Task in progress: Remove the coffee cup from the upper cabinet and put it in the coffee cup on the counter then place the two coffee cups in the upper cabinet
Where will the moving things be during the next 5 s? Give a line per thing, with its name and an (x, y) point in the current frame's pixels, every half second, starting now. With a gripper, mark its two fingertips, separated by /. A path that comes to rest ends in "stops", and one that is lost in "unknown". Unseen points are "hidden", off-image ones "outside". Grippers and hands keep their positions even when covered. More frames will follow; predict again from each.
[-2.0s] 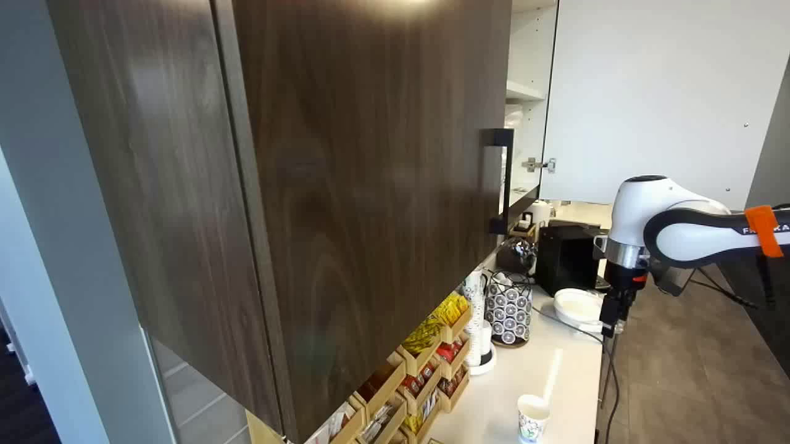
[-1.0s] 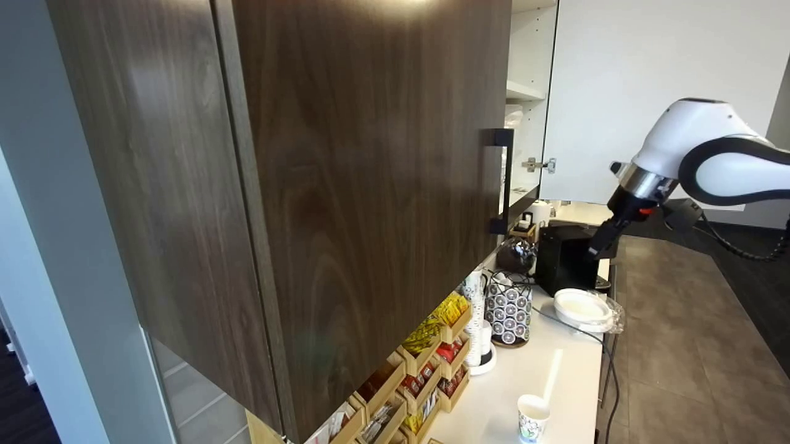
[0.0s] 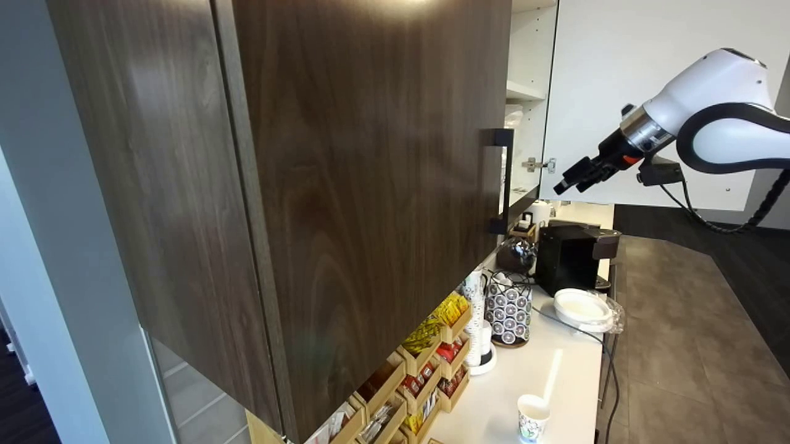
patterned paper coffee cup: (495, 186) (495, 186) (495, 186) (495, 186) (495, 186) (502, 184) (503, 171) (532, 151) (568, 163) (580, 179) (578, 190)
gripper: (578, 188)/(557, 191) (555, 163)/(530, 159) (535, 162)/(509, 155) (527, 164)/(501, 158) (526, 173)/(508, 170) (521, 172)/(518, 172) (518, 157)/(517, 156) (545, 134)/(544, 134) (585, 151)/(584, 150) (589, 160)/(588, 160) (589, 160)/(588, 160)

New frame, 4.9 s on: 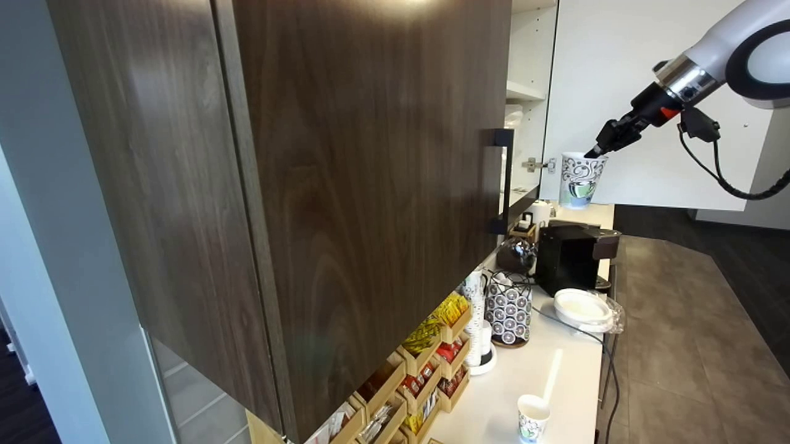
patterned paper coffee cup: (580, 180) (574, 221) (572, 292) (561, 332) (550, 354) (548, 360) (544, 369) (540, 377) (543, 380) (544, 384) (539, 377)
gripper: (589, 160)/(588, 160) (580, 201)/(579, 201) (575, 271)/(574, 271) (563, 311)/(562, 311) (552, 333)/(551, 334) (550, 338)/(549, 338) (549, 350)/(548, 350) (544, 359)/(543, 360) (548, 362)/(547, 362) (548, 366)/(548, 367) (544, 360)/(544, 361)

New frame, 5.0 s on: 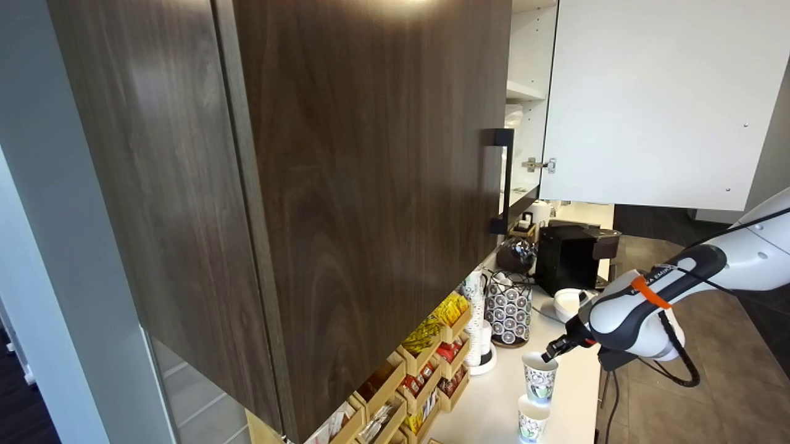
patterned paper coffee cup: (539, 377) (539, 382) (541, 385) (539, 383) (537, 382) (535, 408) (530, 414) stops
gripper: (544, 360)/(544, 361) (544, 364)/(543, 364) (545, 366)/(544, 366) (544, 366)/(543, 366) (543, 365)/(542, 365) (546, 361)/(539, 364) (554, 361)/(537, 368) (556, 364)/(539, 372) (560, 364)/(542, 370) (569, 380)/(550, 388) (565, 394)/(546, 402)

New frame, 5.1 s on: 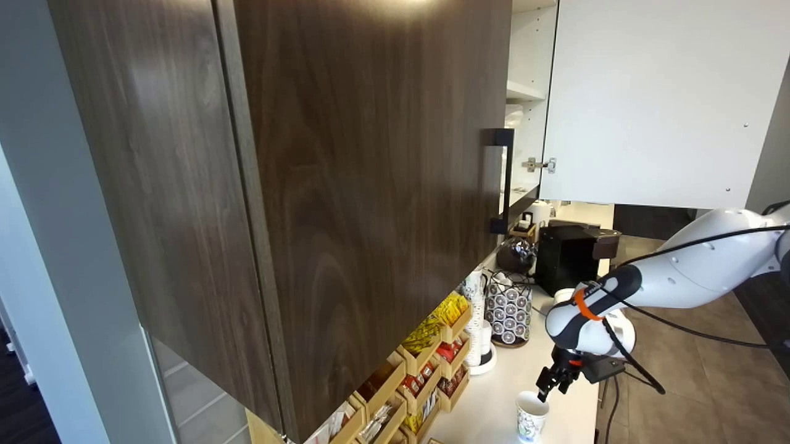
patterned paper coffee cup: (532, 414) (531, 414) (523, 403) (515, 388) (523, 362) (531, 347) (530, 339) (530, 310) (544, 274) (557, 246) (557, 222)
patterned paper coffee cup: (531, 418) (530, 418) (523, 407) (515, 392) (522, 366) (530, 350) (529, 343) (528, 313) (541, 278) (554, 249) (554, 226)
gripper: (561, 394)/(543, 402) (545, 395)/(528, 404) (530, 394)/(523, 398) (521, 377)/(520, 377) (527, 352)/(526, 353) (536, 333)/(535, 333) (535, 334)/(534, 334) (535, 301)/(534, 301) (546, 261)/(546, 262) (562, 237)/(562, 237) (559, 224)/(559, 225)

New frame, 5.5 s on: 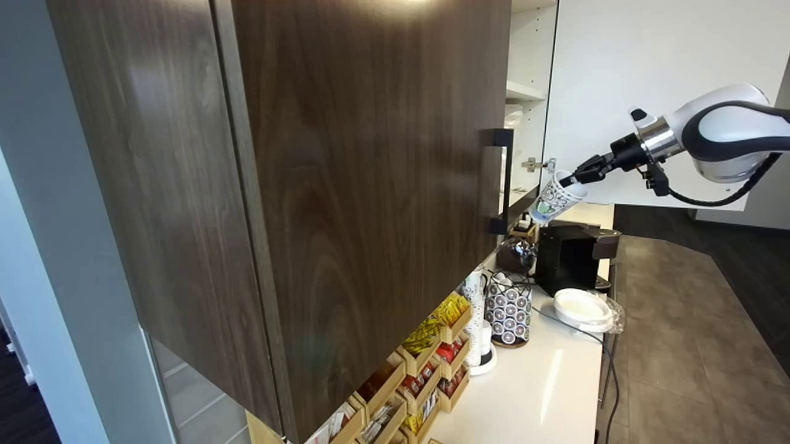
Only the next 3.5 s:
patterned paper coffee cup: (557, 197) (542, 175) (510, 180) (501, 181) (497, 184) stops
patterned paper coffee cup: (554, 201) (540, 179) (507, 184) (498, 185) (496, 187) stops
gripper: (562, 183)/(562, 184) (548, 160)/(548, 161) (517, 162)/(516, 163) (511, 165)/(510, 165) (507, 169)/(507, 169) (505, 169)/(499, 169) (513, 152)/(502, 153) (537, 143)/(527, 145)

